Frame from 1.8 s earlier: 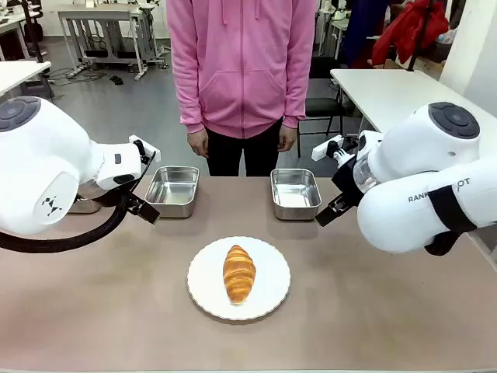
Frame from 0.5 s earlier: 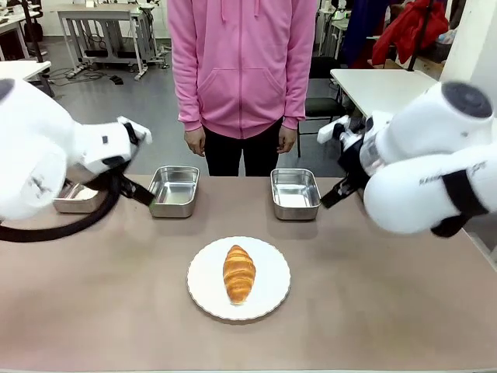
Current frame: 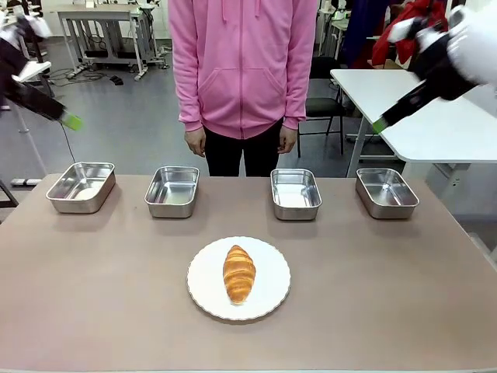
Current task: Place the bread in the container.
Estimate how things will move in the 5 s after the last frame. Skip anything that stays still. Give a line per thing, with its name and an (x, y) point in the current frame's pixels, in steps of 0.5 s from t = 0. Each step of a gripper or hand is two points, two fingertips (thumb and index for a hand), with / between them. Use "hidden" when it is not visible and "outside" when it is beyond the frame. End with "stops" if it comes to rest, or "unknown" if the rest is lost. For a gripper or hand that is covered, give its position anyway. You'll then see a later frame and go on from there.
robot's left gripper: (75, 126)/(55, 115) (10, 108)/(2, 102) (9, 112)/(2, 106) outside outside outside stops
robot's right gripper: (407, 110)/(382, 124) (458, 111)/(439, 116) (457, 116)/(438, 120) (461, 116)/(441, 120) (464, 111)/(448, 113) stops

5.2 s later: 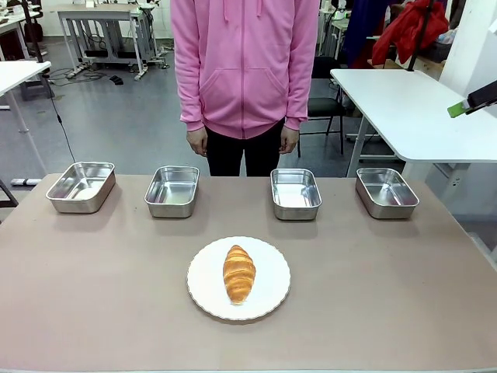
hand on the left: (205, 152)/(206, 156) (207, 152)/(208, 156) (212, 148)/(213, 152) (222, 148)/(223, 152) (220, 148)/(220, 153) (210, 151)/(210, 155) (201, 153)/(201, 158) stops
hand on the right: (283, 148)/(281, 153) (288, 150)/(298, 158) (288, 159)/(294, 169) (289, 158)/(293, 169) (288, 158)/(293, 169) (286, 158)/(293, 169) stops
robot's right gripper: (466, 112)/(451, 112) (466, 112)/(451, 112) (466, 112)/(451, 112) (466, 112)/(451, 112) (465, 112)/(450, 112) (434, 86)/(410, 84) (360, 119)/(323, 116) (317, 179)/(275, 172) (310, 204)/(268, 199) (307, 204)/(264, 200) (272, 242)/(227, 239)

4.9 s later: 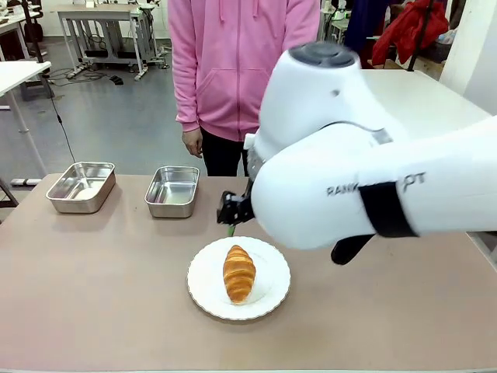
croissant bread: (239, 274) (239, 274) (239, 274) (239, 274) (239, 274) (239, 272) (246, 251) (254, 224) (271, 192) (290, 165) (293, 172)
robot's right gripper: (277, 235)/(233, 231) (262, 257)/(219, 256) (257, 268)/(217, 268) (257, 274)/(218, 274) (252, 276)/(225, 275) (251, 274)/(229, 273) (251, 274)/(229, 273) (259, 240)/(236, 239) (286, 181)/(264, 181) (299, 167)/(280, 167) (300, 177)/(282, 177)

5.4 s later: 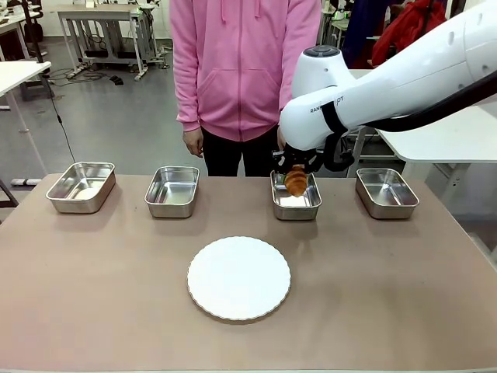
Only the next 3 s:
croissant bread: (296, 178) (295, 186) (295, 194) stops
hand on the right: (283, 155)/(293, 168) (283, 155)/(293, 168) (283, 155)/(293, 169) (283, 155)/(293, 169) (283, 155)/(293, 169) (284, 157)/(293, 167) (283, 148)/(289, 153)
robot's right gripper: (307, 180)/(281, 180) (312, 177)/(282, 177) (312, 171)/(281, 171) (312, 173)/(281, 173) (312, 173)/(281, 172) (316, 164)/(284, 162) (341, 170)/(305, 169)

